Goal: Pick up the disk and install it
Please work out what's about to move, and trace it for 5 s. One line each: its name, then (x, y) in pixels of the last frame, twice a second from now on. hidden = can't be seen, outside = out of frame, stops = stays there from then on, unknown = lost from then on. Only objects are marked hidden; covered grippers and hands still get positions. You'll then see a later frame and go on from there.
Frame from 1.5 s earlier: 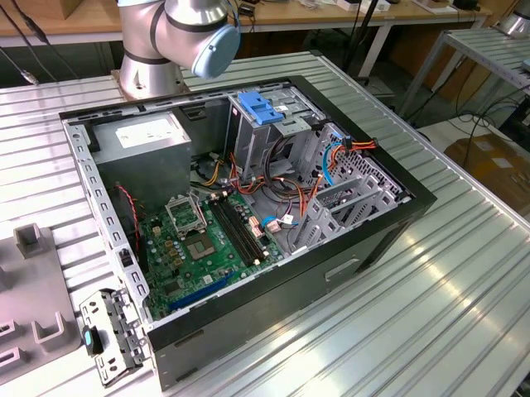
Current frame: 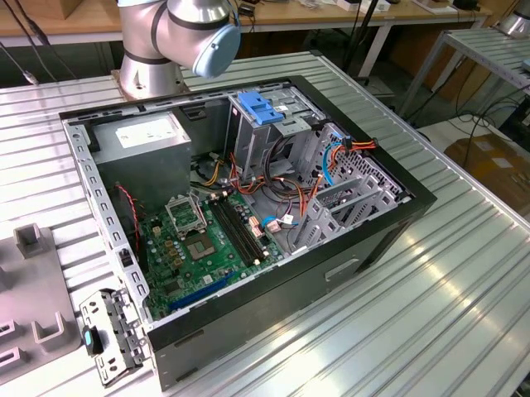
hard disk in blue caddy: hidden hidden hidden hidden hidden hidden hidden (2, 137) (3, 133) (4, 127) (6, 120)

